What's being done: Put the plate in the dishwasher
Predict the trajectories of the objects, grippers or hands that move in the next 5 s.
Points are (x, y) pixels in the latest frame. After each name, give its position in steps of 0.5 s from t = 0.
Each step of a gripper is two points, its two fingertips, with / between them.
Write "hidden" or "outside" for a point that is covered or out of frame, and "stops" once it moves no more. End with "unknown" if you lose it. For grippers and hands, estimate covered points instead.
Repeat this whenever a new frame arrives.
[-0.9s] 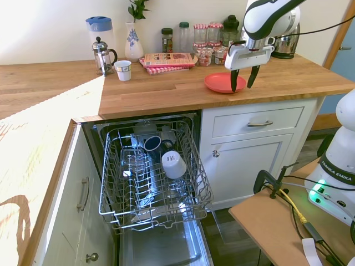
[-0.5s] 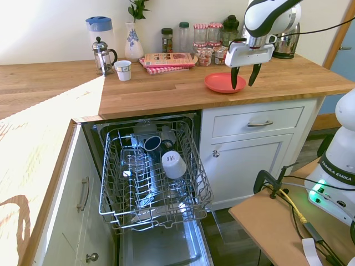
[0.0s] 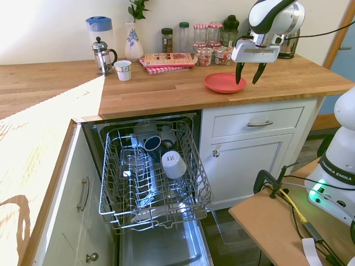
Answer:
red plate: (225, 83) (225, 83) (221, 83) (218, 84) (214, 84) (204, 52) (163, 63) (153, 128) (140, 179) (140, 183) hidden
gripper: (254, 82)/(238, 82) (248, 86)/(232, 83) (245, 86)/(232, 83) (240, 85)/(234, 84) (234, 84)/(233, 84) (225, 35)/(225, 35) (175, 39)/(175, 39) (153, 103)/(153, 103) (132, 147)/(132, 147) (140, 155)/(140, 155) (152, 172)/(152, 172)

